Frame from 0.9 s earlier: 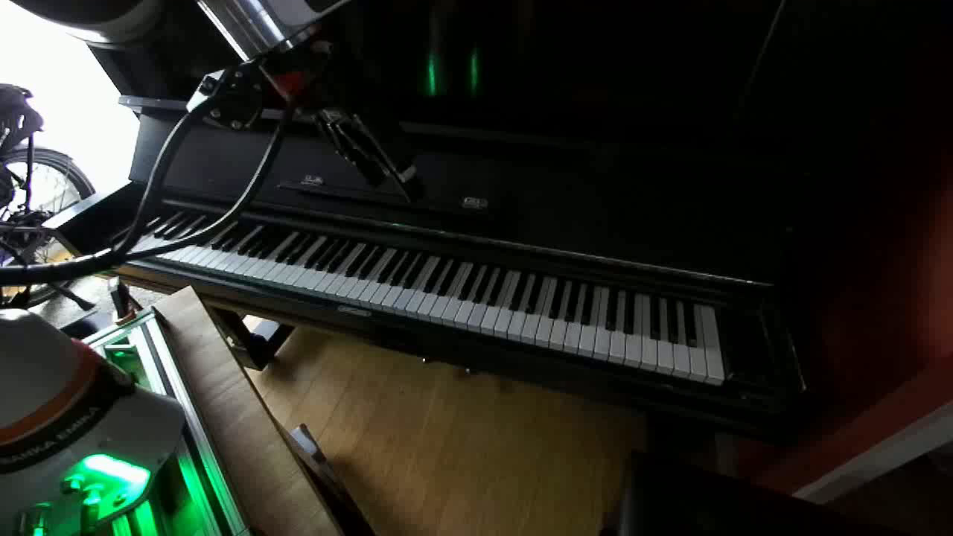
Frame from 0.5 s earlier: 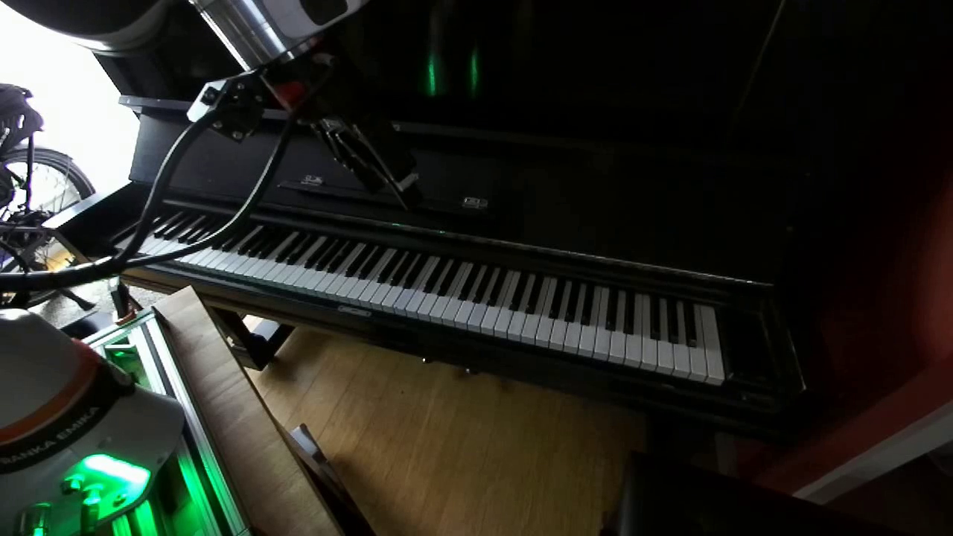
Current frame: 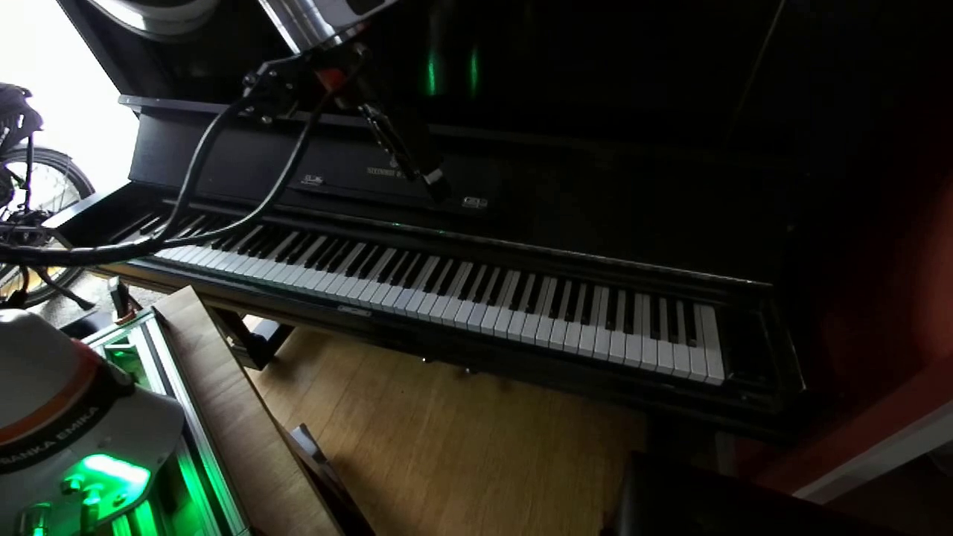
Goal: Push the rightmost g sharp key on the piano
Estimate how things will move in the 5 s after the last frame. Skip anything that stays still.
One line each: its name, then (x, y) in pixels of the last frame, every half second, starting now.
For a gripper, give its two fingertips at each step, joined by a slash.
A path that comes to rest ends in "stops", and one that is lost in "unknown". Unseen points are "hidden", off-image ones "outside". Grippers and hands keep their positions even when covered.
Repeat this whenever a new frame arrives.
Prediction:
black robot gripper: (444, 198)/(439, 195) (506, 247)/(503, 242) (532, 274)/(530, 270) (545, 278)/(544, 274) (576, 302)/(575, 297) (609, 311)/(611, 306) (634, 307)/(636, 303) (645, 304)/(646, 300) (651, 308)/(653, 303) (658, 315)/(659, 310) (664, 322)/(666, 318)

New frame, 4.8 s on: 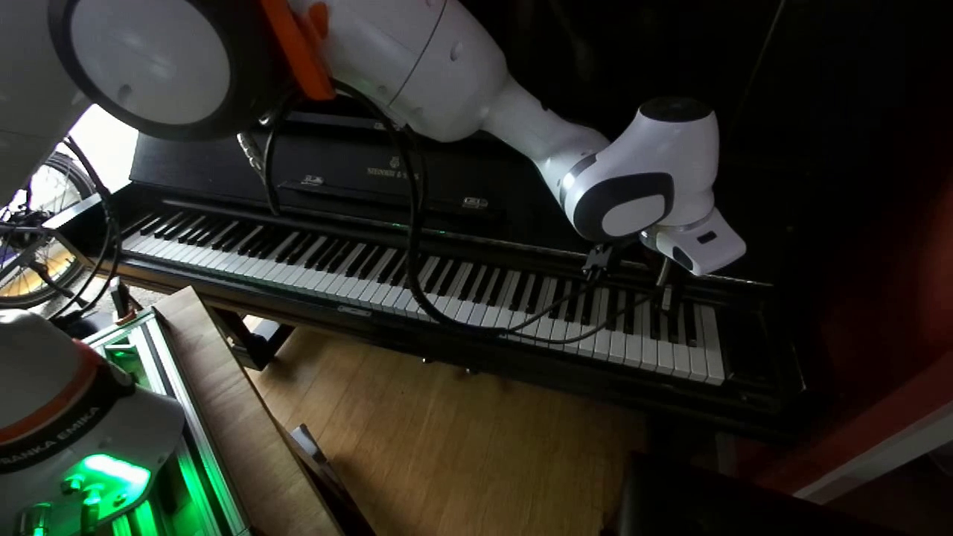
black robot gripper: (663, 320)/(664, 316) (667, 325)/(669, 320) (671, 329)/(672, 324) (672, 331)/(673, 327) (672, 331)/(674, 327) (674, 329)/(675, 324) (677, 324)/(677, 319) (680, 316)/(680, 312) (684, 309)/(683, 304) (679, 307)/(676, 302) (660, 296)/(657, 292)

